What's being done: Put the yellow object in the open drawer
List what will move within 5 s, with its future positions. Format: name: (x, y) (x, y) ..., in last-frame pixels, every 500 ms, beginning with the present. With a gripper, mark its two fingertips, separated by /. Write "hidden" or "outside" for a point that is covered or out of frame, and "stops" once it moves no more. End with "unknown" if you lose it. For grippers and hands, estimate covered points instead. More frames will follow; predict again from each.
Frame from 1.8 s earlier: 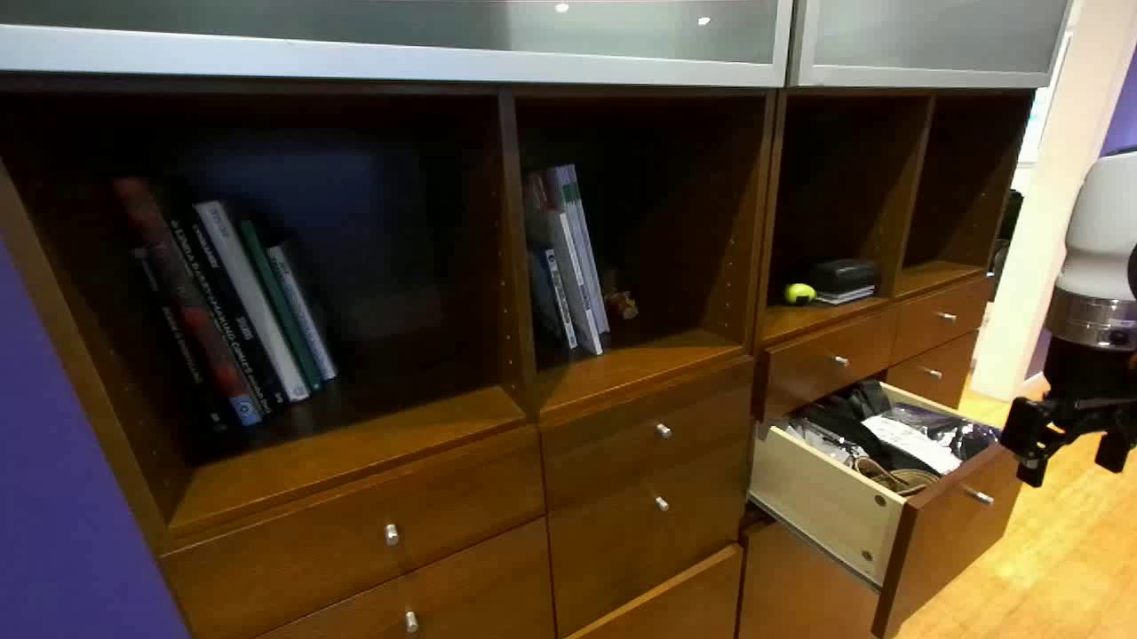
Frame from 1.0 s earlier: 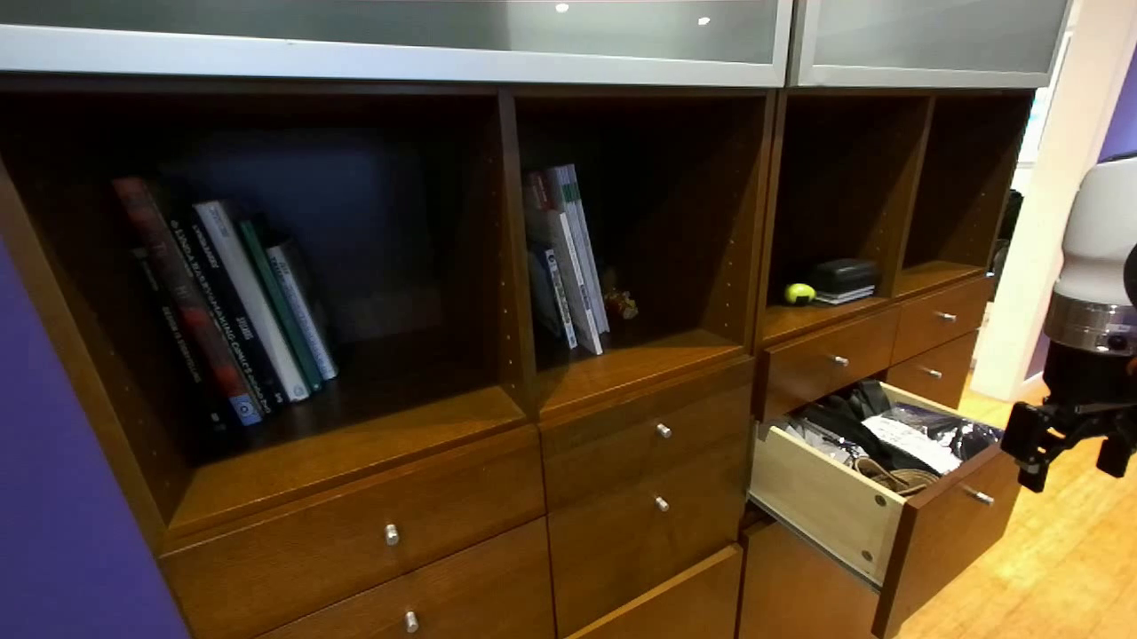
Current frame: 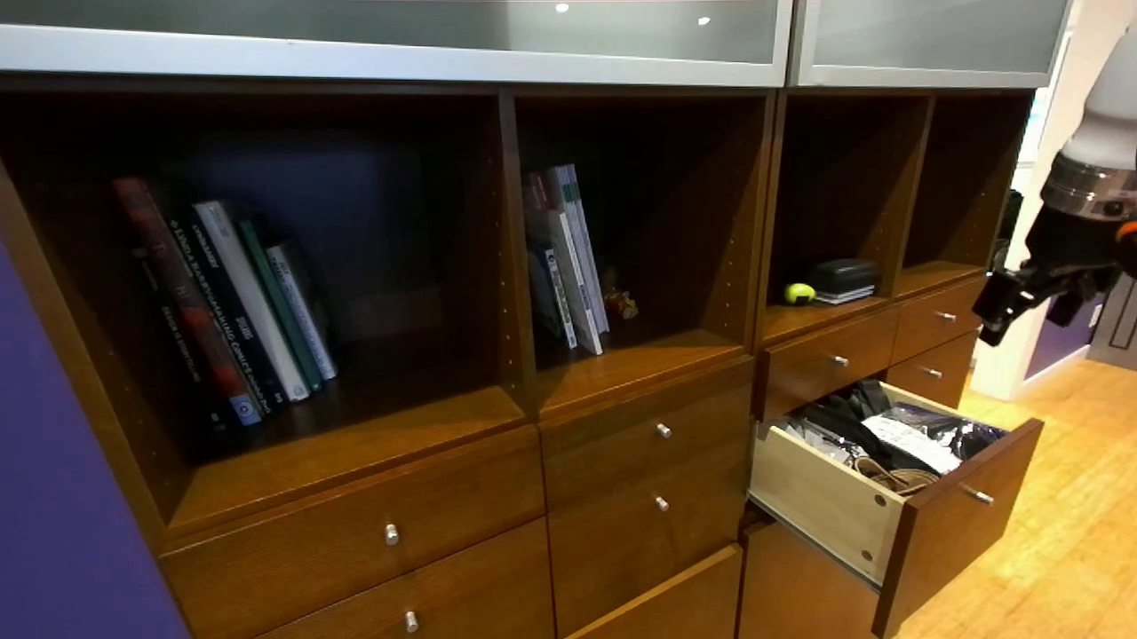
gripper: (1055, 322)/(991, 341) (937, 259)/(891, 277) (912, 256)/(868, 273) (901, 249)/(864, 270) (846, 241)/(831, 268) (802, 252)/(799, 282) (804, 263)/(806, 290) (803, 277)/(806, 302) (796, 281)/(798, 305) stops

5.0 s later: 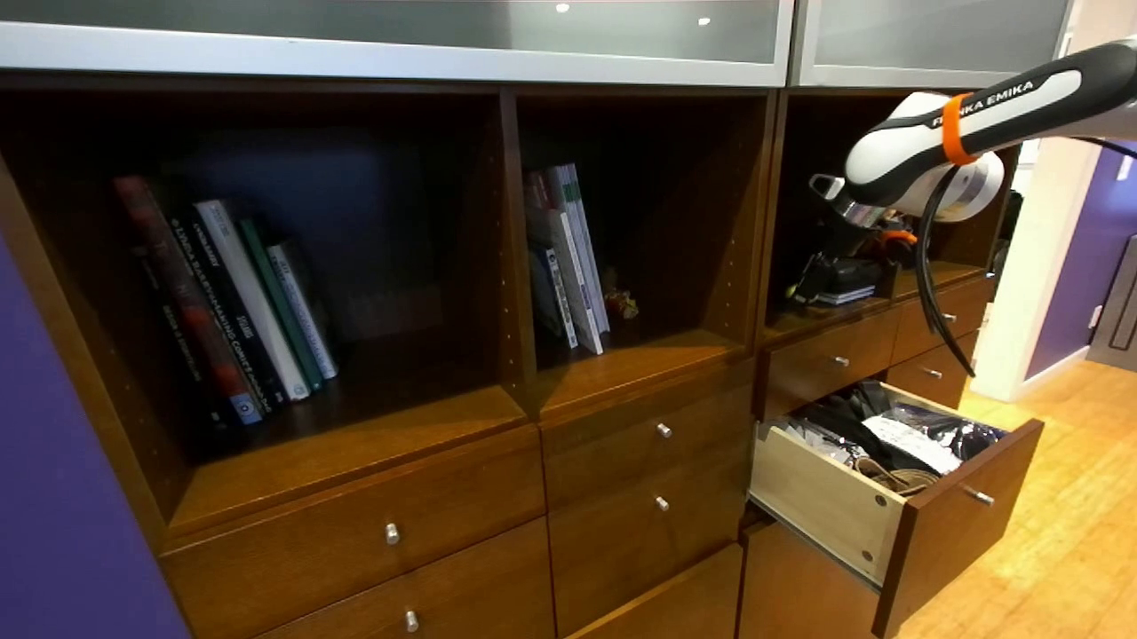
yellow tape measure: (799, 295) (800, 295) (803, 296) (806, 298) (831, 305) (867, 316) (903, 327) (912, 361) (903, 384) (890, 394) (884, 399)
gripper: (794, 288)/(790, 310) (801, 290)/(799, 312) (796, 290)/(793, 302) (797, 292)/(794, 303) (816, 298)/(812, 309) (852, 296)/(847, 305) (896, 313)/(888, 322) (909, 352)/(895, 360) (910, 376)/(894, 385) (894, 383)/(879, 392) (886, 389)/(872, 399)

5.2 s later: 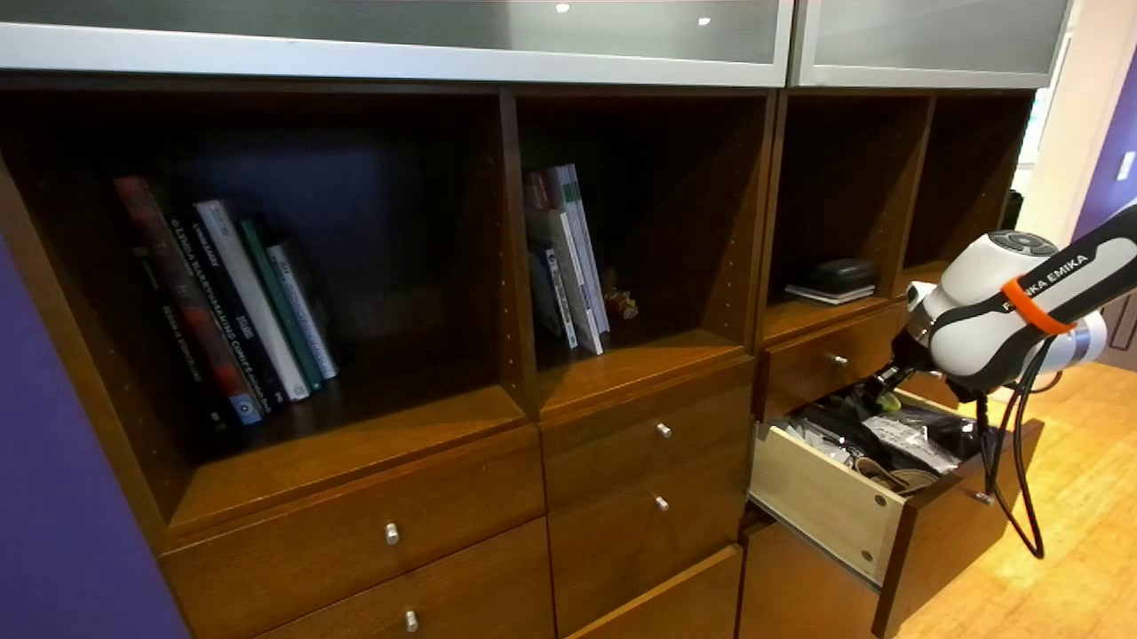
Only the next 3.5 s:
gripper: (881, 392)/(866, 401) (881, 395)/(866, 404) (877, 404)/(863, 412) (878, 408)/(863, 417) (885, 389)/(857, 405) (895, 375)/(867, 392) (917, 335)/(892, 351) (951, 303)/(923, 318)

